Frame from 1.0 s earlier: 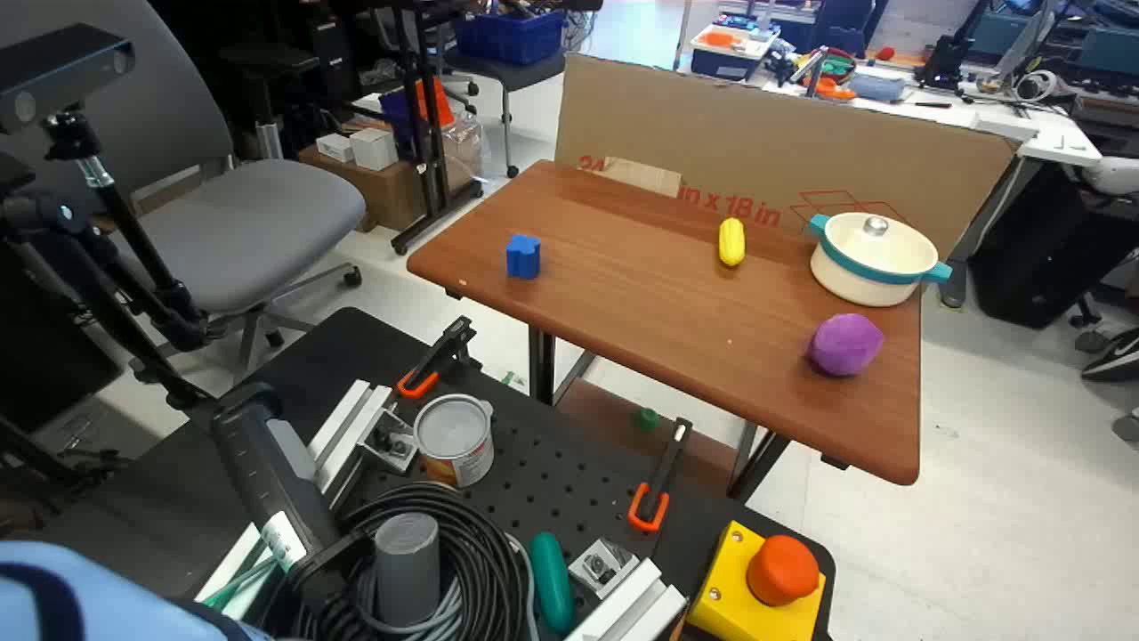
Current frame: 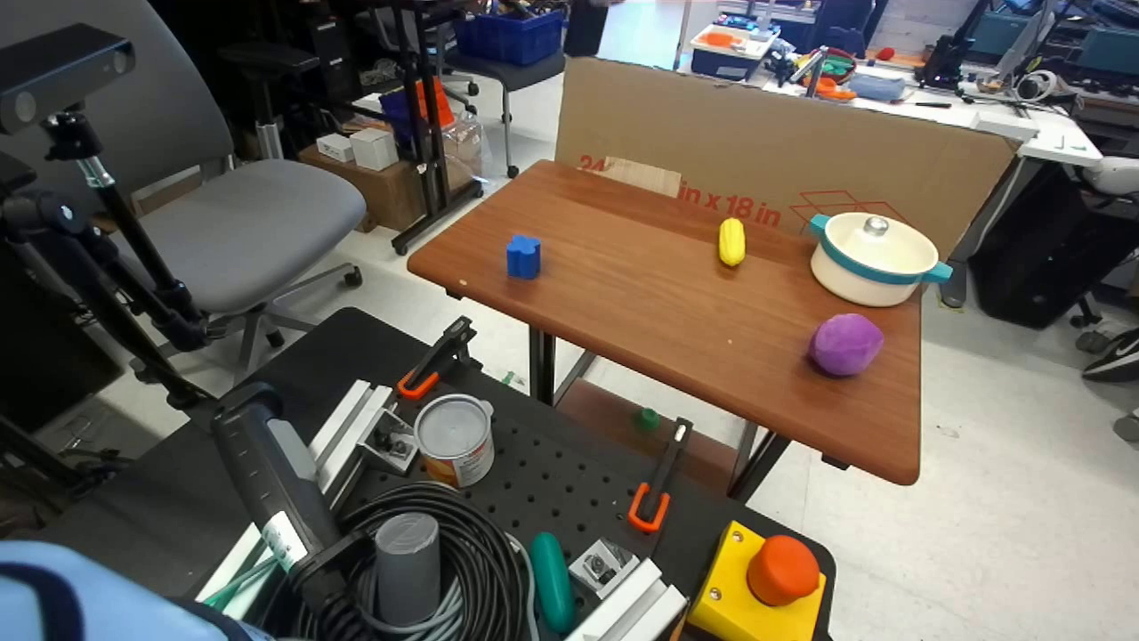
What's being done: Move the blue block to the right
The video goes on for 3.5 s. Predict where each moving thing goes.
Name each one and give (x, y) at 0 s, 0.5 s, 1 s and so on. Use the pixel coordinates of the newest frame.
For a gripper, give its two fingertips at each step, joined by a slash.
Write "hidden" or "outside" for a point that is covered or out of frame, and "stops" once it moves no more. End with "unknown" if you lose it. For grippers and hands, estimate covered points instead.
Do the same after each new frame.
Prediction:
blue block: (523, 256) (523, 256) (523, 256) (522, 256) (521, 252) (544, 229) (612, 252) (691, 287)
gripper: (580, 55)/(484, 4) (576, 202)/(504, 180) (568, 241)/(506, 229) (542, 251)/(486, 245) (535, 264)/(510, 263) (552, 241)/(525, 241) (661, 258)/(631, 255) (716, 300)/(687, 294)

